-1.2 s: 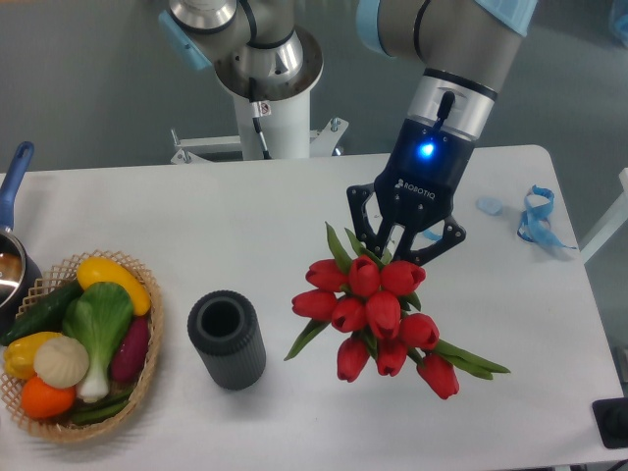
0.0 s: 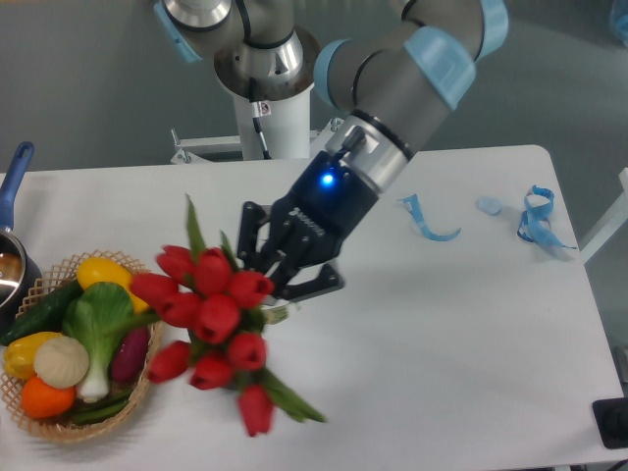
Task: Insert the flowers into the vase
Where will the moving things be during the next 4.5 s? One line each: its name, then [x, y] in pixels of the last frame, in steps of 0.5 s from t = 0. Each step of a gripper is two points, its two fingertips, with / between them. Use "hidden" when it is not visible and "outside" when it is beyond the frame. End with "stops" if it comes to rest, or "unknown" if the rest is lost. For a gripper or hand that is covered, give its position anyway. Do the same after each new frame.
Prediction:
red tulip bouquet: [216, 318] [159, 266] [167, 266] [177, 268] [195, 290] [209, 305] [214, 308] [216, 310] [228, 302] [248, 289]
dark gray ribbed vase: [227, 339] [227, 339] [227, 339] [227, 339] [227, 339] [227, 338] [229, 336] [232, 335] [248, 330] [260, 329]
gripper: [240, 319]/[234, 313] [174, 275]/[170, 268] [174, 272]/[170, 265] [190, 278]/[186, 272] [201, 294]/[197, 288] [214, 311]/[210, 304] [221, 316]/[211, 301] [262, 328]/[224, 276] [298, 324]/[255, 277] [338, 310]/[291, 271]

